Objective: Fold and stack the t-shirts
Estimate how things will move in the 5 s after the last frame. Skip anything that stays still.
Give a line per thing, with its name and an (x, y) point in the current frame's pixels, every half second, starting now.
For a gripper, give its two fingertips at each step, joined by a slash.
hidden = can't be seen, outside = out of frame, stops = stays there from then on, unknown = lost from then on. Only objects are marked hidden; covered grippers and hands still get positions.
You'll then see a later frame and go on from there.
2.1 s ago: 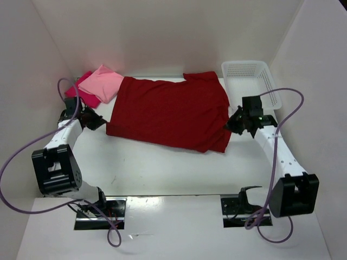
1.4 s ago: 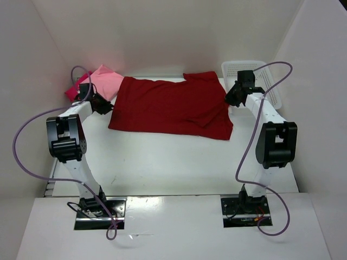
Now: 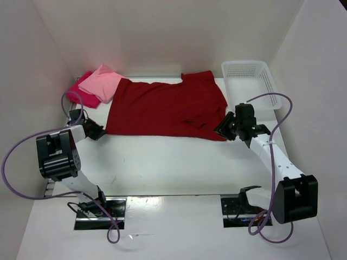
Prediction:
dark red t-shirt: (169, 108) (163, 113) (164, 114) (167, 117) (172, 123) (172, 126) stops
left gripper: (106, 131)/(104, 134) (101, 138)/(99, 141) (103, 139)/(101, 142) (105, 142)/(104, 144) (107, 145)/(104, 153) (111, 139)/(105, 154) (128, 133)/(123, 137) (151, 136)/(146, 140) (143, 136)/(138, 141) (141, 134)/(136, 138) (139, 134)/(134, 138)
right gripper: (214, 130)/(223, 138) (219, 138)/(224, 146) (220, 140)/(223, 146) (224, 144)/(226, 148) (228, 148)/(233, 153) (223, 142)/(231, 151) (209, 136)/(216, 141) (200, 137)/(209, 143) (198, 139)/(206, 145) (192, 122)/(199, 127) (191, 118)/(199, 123)

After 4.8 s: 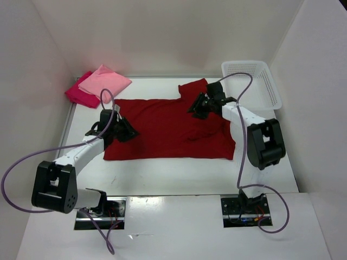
left gripper: (139, 133)/(134, 137) (139, 135)/(134, 139) (140, 136)/(135, 140) (141, 136)/(135, 140) (141, 137)/(136, 141) (139, 139)/(134, 143) (133, 145)/(127, 151) (127, 138)/(121, 144) (121, 116)/(117, 121) (117, 98)/(113, 102) (119, 98)/(114, 103)
right gripper: (188, 112)/(194, 116) (196, 128)/(207, 133) (195, 127)/(204, 130) (196, 127)/(201, 129) (190, 122)/(195, 124) (183, 123)/(189, 125) (196, 136)/(202, 140) (201, 138)/(207, 142) (196, 126)/(203, 129) (192, 116)/(199, 119) (189, 115)/(196, 118)

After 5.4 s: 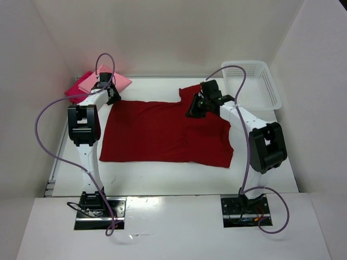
dark red t-shirt: (169, 129) (169, 129) (169, 129) (169, 129) (169, 129) (169, 129) (170, 129) (167, 138) (166, 142) stops
left gripper: (121, 99)/(115, 103) (122, 100)/(117, 104) (121, 100)/(117, 104) (122, 100)/(118, 104) (122, 101)/(118, 105) (121, 101)/(118, 104) (115, 103)/(113, 106) (108, 111)/(106, 113) (105, 120)/(102, 124) (109, 127)/(103, 134) (126, 123)/(119, 129)
right gripper: (186, 115)/(194, 118) (187, 88)/(196, 92) (195, 84)/(202, 87) (201, 84)/(206, 88) (203, 84)/(206, 88) (203, 81)/(206, 84) (209, 89)/(211, 92) (220, 119)/(222, 121) (225, 133)/(229, 136) (219, 140)/(227, 145) (200, 136)/(210, 138)

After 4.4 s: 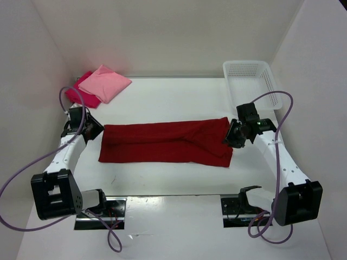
left gripper: (104, 128)/(98, 135) (126, 123)/(119, 130) (127, 123)/(119, 129) (127, 123)/(120, 129) (127, 123)/(120, 129) (128, 126)/(121, 132) (129, 129)/(121, 135) (130, 133)/(122, 138) (129, 141)/(121, 146) (127, 139)/(119, 144) (124, 131)/(117, 135)
right gripper: (224, 141)/(232, 147) (201, 134)/(211, 137) (197, 142)/(207, 144) (194, 150)/(204, 151) (191, 157)/(200, 158) (193, 157)/(202, 158) (196, 156)/(204, 157) (199, 155)/(205, 155) (190, 143)/(196, 143) (166, 137)/(172, 137) (133, 135)/(139, 134)

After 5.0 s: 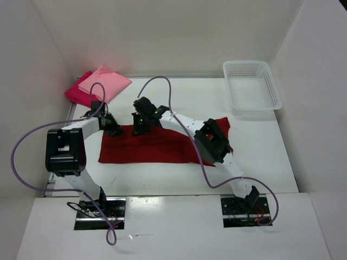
dark red t-shirt: (168, 143) (168, 143) (168, 143) (168, 143) (168, 143) (167, 143) (166, 142) (164, 141) (161, 136) (151, 122) (151, 122)
left gripper: (124, 131)/(117, 135) (124, 128)/(117, 133) (124, 126)/(116, 130) (126, 128)/(119, 133) (128, 133)/(121, 138) (124, 128)/(117, 134) (128, 124)/(122, 129) (133, 120)/(127, 125) (137, 119)/(131, 124) (141, 130)/(134, 135) (141, 130)/(134, 134)
right gripper: (133, 135)/(139, 134) (141, 131)/(147, 131) (150, 128)/(156, 128) (159, 132)/(164, 133) (175, 136)/(181, 137) (196, 117)/(203, 120) (196, 123)/(203, 125) (197, 128)/(202, 129) (188, 123)/(194, 124) (157, 86)/(166, 89) (189, 118)/(196, 118)

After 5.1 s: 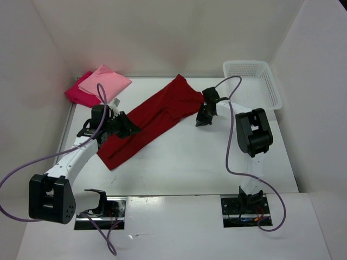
dark red t-shirt: (151, 121) (149, 118) (148, 119) (149, 119) (158, 123) (168, 127) (175, 130) (175, 130) (175, 124) (176, 118) (177, 114)
left gripper: (142, 129)/(134, 134) (148, 139)/(140, 143) (143, 131)/(135, 135) (137, 131)/(129, 136) (141, 146)/(133, 151) (145, 161)/(138, 167) (150, 172)/(143, 178) (151, 176)/(147, 178) (152, 156)/(150, 158) (154, 132)/(152, 134) (157, 116)/(155, 119)
right gripper: (196, 126)/(203, 125) (189, 100)/(194, 101) (171, 126)/(179, 129) (140, 150)/(146, 153) (160, 161)/(166, 165) (180, 171)/(186, 177) (193, 180)/(198, 185) (192, 181)/(194, 184) (194, 162)/(196, 164) (196, 138)/(198, 141) (196, 122)/(199, 126)

